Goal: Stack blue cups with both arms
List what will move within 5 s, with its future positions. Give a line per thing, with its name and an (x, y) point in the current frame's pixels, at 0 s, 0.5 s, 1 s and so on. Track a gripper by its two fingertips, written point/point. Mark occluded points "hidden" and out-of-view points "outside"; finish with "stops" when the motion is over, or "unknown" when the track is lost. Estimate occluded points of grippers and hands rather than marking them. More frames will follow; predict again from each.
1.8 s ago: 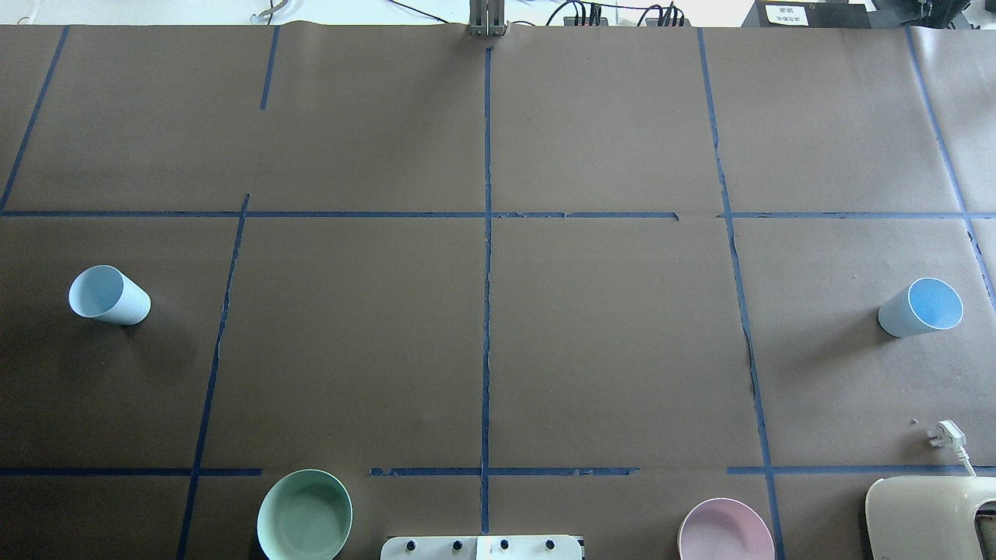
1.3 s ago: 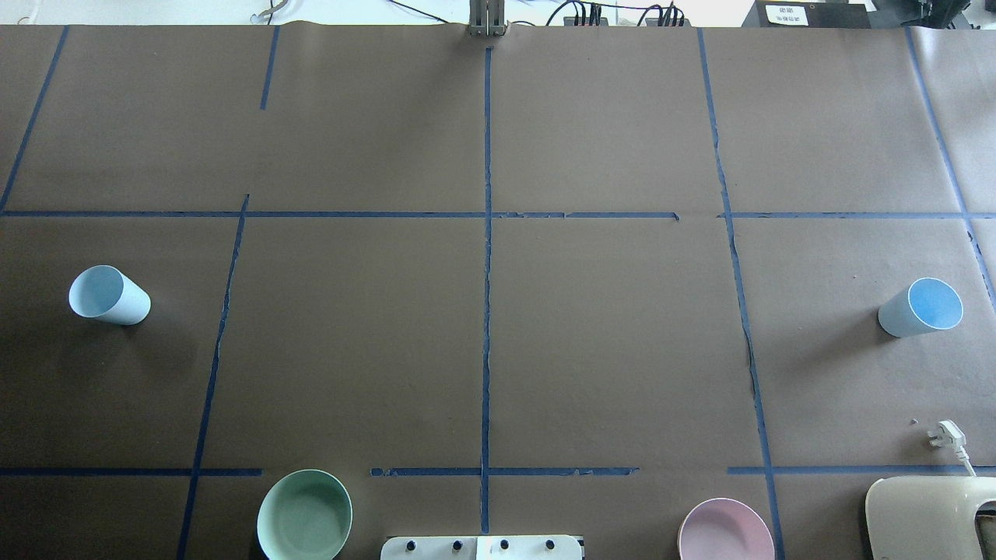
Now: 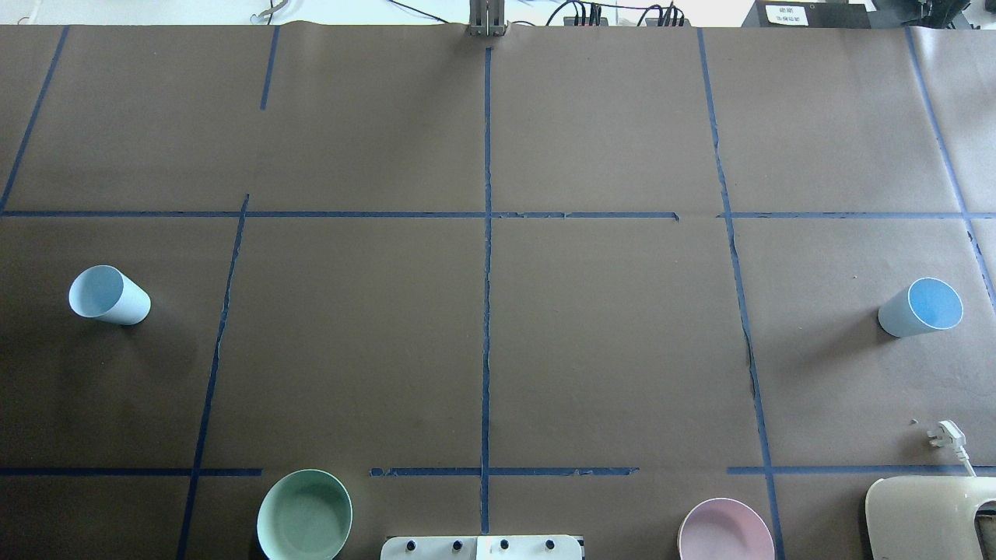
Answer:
pale blue cup: (109, 294) (109, 294) (109, 294) (138, 293) (269, 288) (400, 283) (462, 292) (484, 304) (487, 311) stops
robot's left gripper: outside outside/(47, 263) (25, 286)/(79, 290) (44, 305)/(93, 310) (145, 274)/(149, 274) (353, 276)/(355, 276) (458, 297)/(460, 297) (458, 306)/(460, 306) (451, 316)/(470, 312) (406, 275)/(466, 260) (364, 237)/(424, 218)
robot's right gripper: outside outside outside outside (994, 214)/outside (992, 215)/outside (989, 217)/outside (987, 217)/outside (986, 216)/outside (994, 230)/outside (972, 280)/outside

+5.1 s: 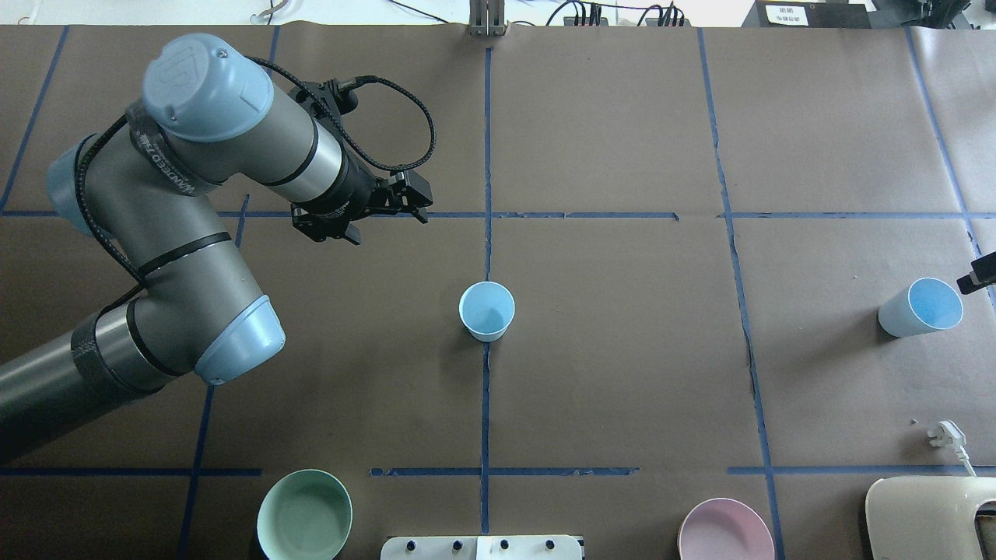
blue cup: (921, 306) (921, 306) (920, 306) (902, 296) (775, 286) (641, 277) (506, 267) (485, 273) (484, 281) (486, 291) (486, 298)
robot's left gripper: (360, 237)/(421, 218) (352, 241)/(412, 221) (347, 244)/(407, 225) (347, 244)/(407, 225) (311, 249)/(372, 229) (257, 258)/(318, 242) stops
robot's right gripper: (963, 289)/outside (944, 307)/outside (930, 309)/(976, 307) (921, 298)/(923, 297) (734, 260)/(736, 260) (544, 255)/(546, 256) (516, 276)/(518, 276) (510, 283)/(512, 284) (509, 290)/(511, 291) (509, 299)/(511, 300) (508, 300)/(518, 303)

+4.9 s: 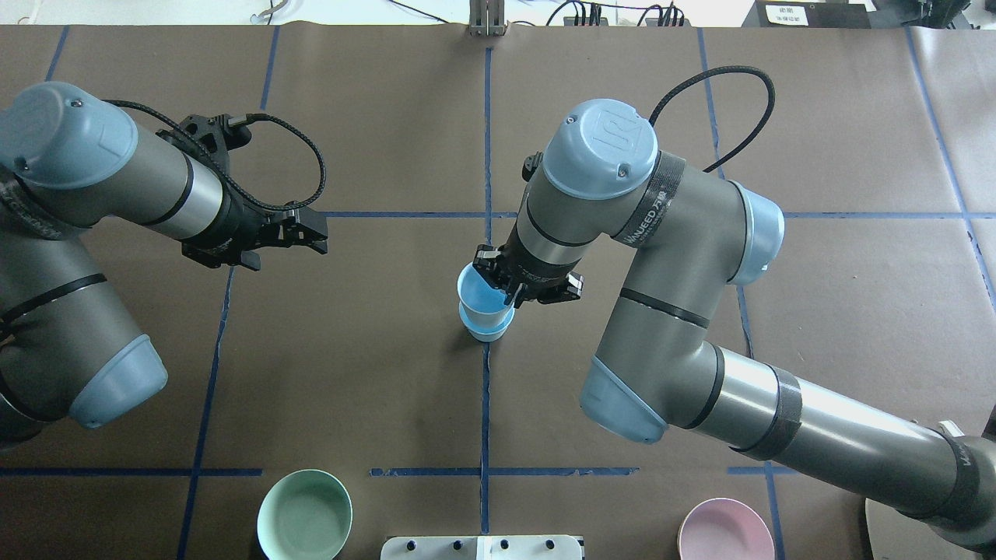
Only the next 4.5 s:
robot's left gripper: (261, 262)/(322, 247) (261, 262)/(322, 247) (256, 258)/(317, 244) (152, 223)/(215, 220) outside/(30, 197) outside outside outside outside outside
robot's right gripper: (510, 300)/(515, 302) (494, 290)/(541, 304) (549, 237)/(617, 260) (667, 207)/(734, 215) (797, 196)/(865, 193) (926, 208)/(990, 199) outside outside stops

